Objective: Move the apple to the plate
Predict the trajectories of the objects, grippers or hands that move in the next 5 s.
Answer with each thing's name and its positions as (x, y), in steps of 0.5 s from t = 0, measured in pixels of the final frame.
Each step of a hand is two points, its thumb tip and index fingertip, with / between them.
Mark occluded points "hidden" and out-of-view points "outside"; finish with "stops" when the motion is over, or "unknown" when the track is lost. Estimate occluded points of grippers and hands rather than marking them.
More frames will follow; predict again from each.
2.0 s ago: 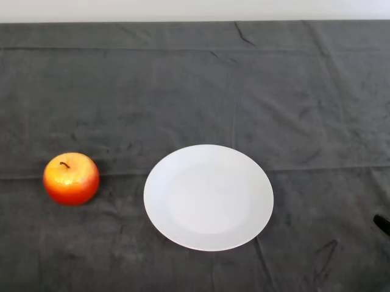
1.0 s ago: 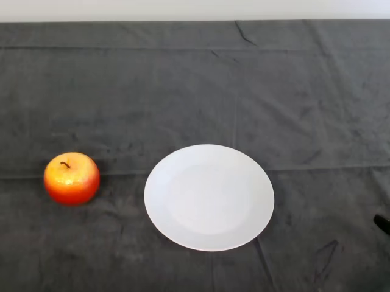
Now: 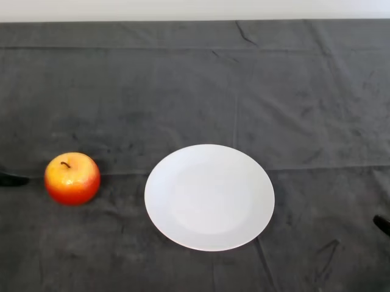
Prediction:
red and yellow apple: (71, 179) (71, 179) (71, 179) (71, 179) (74, 170) (81, 150) (113, 113) (164, 138) (201, 163) (215, 180) (210, 195)
left robot hand: (27, 181)/(0, 76) (60, 200)/(9, 90) (79, 212)/(38, 101) (82, 214)/(43, 106) (85, 194)/(81, 137) (95, 176)/(88, 117) (126, 144)/(121, 77) (172, 169)/(176, 103) (205, 195)/(219, 130) (216, 212)/(235, 148) (209, 226)/(231, 166)

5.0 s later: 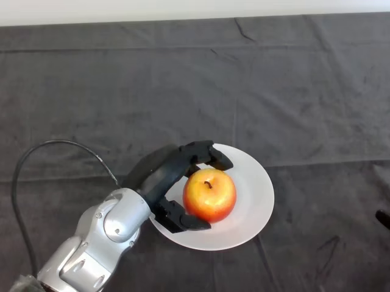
left robot hand: (209, 226)/(231, 166) (201, 238)/(216, 138) (177, 210)/(171, 94) (102, 152)/(50, 18) (13, 103)/(0, 0) outside outside outside outside outside outside

